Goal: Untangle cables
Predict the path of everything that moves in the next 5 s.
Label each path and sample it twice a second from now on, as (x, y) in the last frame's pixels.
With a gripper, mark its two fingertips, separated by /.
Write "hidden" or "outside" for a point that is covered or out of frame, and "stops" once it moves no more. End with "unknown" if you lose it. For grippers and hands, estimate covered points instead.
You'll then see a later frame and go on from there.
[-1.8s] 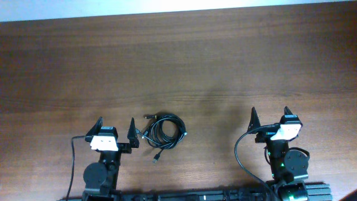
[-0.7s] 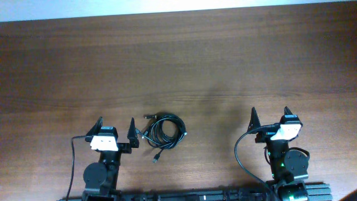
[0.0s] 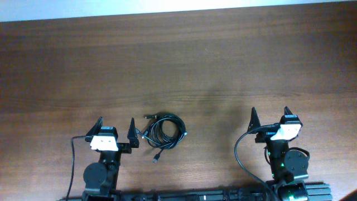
robot's left gripper: (103, 117)/(132, 118) (103, 117)/(132, 118) (103, 117)/(132, 118) (103, 117)/(132, 118) (101, 120)/(131, 121) (107, 112)/(137, 117) (126, 94)/(151, 109) (153, 98)/(169, 119) (161, 109)/(174, 129) (163, 111)/(173, 130) (165, 114)/(173, 130)

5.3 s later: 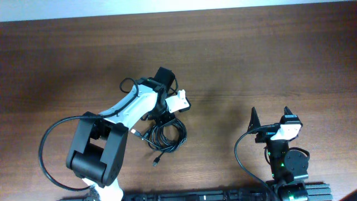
tangled black cable bundle: (165, 136) (166, 137) (175, 119) (186, 98) (190, 101) (195, 103) (198, 101) (211, 108) (220, 108) (218, 105) (210, 99)
robot's left gripper: (168, 119)/(170, 124) (169, 121)/(169, 122) (175, 99)/(175, 100) (173, 78)/(174, 79) (180, 83)/(181, 84) (185, 79)/(185, 80) (186, 80)/(187, 80) (206, 91)/(206, 92) (211, 106)/(211, 106) (209, 106)/(209, 106) (200, 95)/(200, 95)
robot's right gripper: (254, 108)/(284, 108) (254, 108)/(284, 108) (254, 108)/(284, 108) (254, 109)/(283, 108) (244, 114)/(271, 105) (231, 112)/(254, 98) (220, 114)/(238, 97) (221, 112)/(240, 94) (232, 98)/(258, 88) (235, 97)/(261, 88) (228, 105)/(252, 92)

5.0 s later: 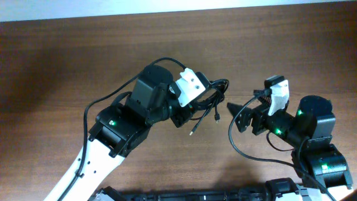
tangled black cable bundle: (210, 99) (218, 111) (221, 110) (223, 110) (221, 111) (218, 115) (212, 124) (211, 124) (205, 111) (204, 111) (208, 116)
robot's left gripper: (200, 95)/(200, 95) (207, 108)/(207, 108) (209, 110)/(209, 110) (206, 92)/(212, 128) (195, 84)/(208, 118) (197, 85)/(208, 120) (206, 93)/(210, 125) (213, 113)/(213, 114) (202, 97)/(202, 97) (196, 103)/(197, 104) (213, 110)/(213, 110)
robot's right gripper: (228, 105)/(252, 92) (223, 111)/(244, 92) (231, 104)/(231, 104) (236, 100)/(236, 100) (238, 98)/(239, 98) (226, 108)/(226, 108) (221, 120)/(221, 119) (221, 120)/(221, 119) (221, 116)/(233, 97) (225, 106)/(240, 92) (221, 116)/(233, 97)

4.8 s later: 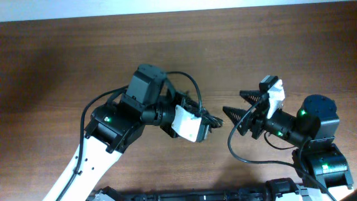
tangled black cable bundle: (204, 118) (213, 113) (216, 104) (224, 105) (225, 106) (222, 105) (221, 102) (242, 89) (239, 91) (235, 93) (234, 95)
robot's left gripper: (204, 113)/(204, 113) (218, 110)/(218, 110) (220, 112)/(220, 112) (211, 122)/(211, 122) (191, 138)/(191, 138) (184, 147)/(184, 147) (173, 140)/(173, 140) (170, 109)/(161, 141) (207, 112)/(195, 146) (224, 114)/(210, 145) (219, 125)/(211, 144)
robot's right gripper: (224, 108)/(239, 93) (219, 121)/(230, 100) (223, 102)/(223, 101) (234, 96)/(234, 95) (243, 95)/(243, 95) (247, 85)/(247, 85) (247, 82)/(247, 82) (259, 77)/(260, 77) (253, 82)/(253, 82) (246, 87)/(246, 87) (245, 87)/(246, 87)

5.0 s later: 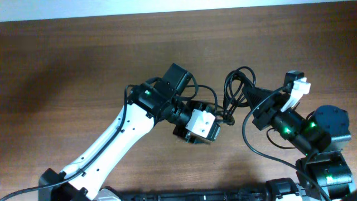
tangled black cable bundle: (234, 95) (235, 103) (234, 120) (228, 121) (219, 116) (213, 106) (208, 98) (202, 93) (204, 93) (241, 109) (238, 99)
robot's left gripper: (219, 125)/(211, 144) (215, 135)/(215, 135) (211, 148)/(211, 148) (198, 144)/(198, 144) (179, 130)/(179, 130) (165, 98)/(165, 98) (152, 76)/(152, 76) (151, 74)/(151, 74) (132, 75)/(132, 74) (111, 78)/(140, 70) (125, 88)/(152, 84)
robot's right gripper: (245, 87)/(246, 87) (248, 90)/(248, 90) (260, 94)/(261, 94) (264, 95)/(264, 95) (269, 98)/(269, 98) (266, 97)/(266, 97) (266, 97)/(266, 97) (266, 97)/(266, 97) (262, 97)/(262, 97) (273, 96)/(273, 96) (259, 86)/(260, 86)

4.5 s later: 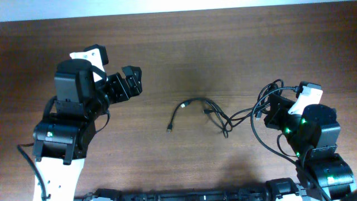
tangled black cable bundle: (241, 109) (238, 99) (234, 89) (233, 83) (232, 80) (230, 77) (223, 80) (217, 91) (216, 99) (217, 103) (218, 107)
robot's left gripper: (111, 78)/(140, 70) (125, 88)/(152, 84) (159, 94)/(185, 99) (177, 98)/(201, 106) (181, 104)/(205, 112) (133, 103)/(161, 102) (116, 100)/(144, 100) (135, 96)/(138, 97) (151, 94)/(169, 103) (179, 93)/(185, 103) (153, 82)/(170, 97)
robot's right gripper: (273, 96)/(273, 96) (259, 86)/(260, 86) (252, 73)/(252, 73) (258, 65)/(259, 65) (262, 63)/(262, 63) (267, 61)/(267, 60) (269, 61)/(269, 61) (260, 67)/(260, 67) (248, 71)/(248, 71) (246, 74)/(246, 74) (241, 80)/(241, 80)

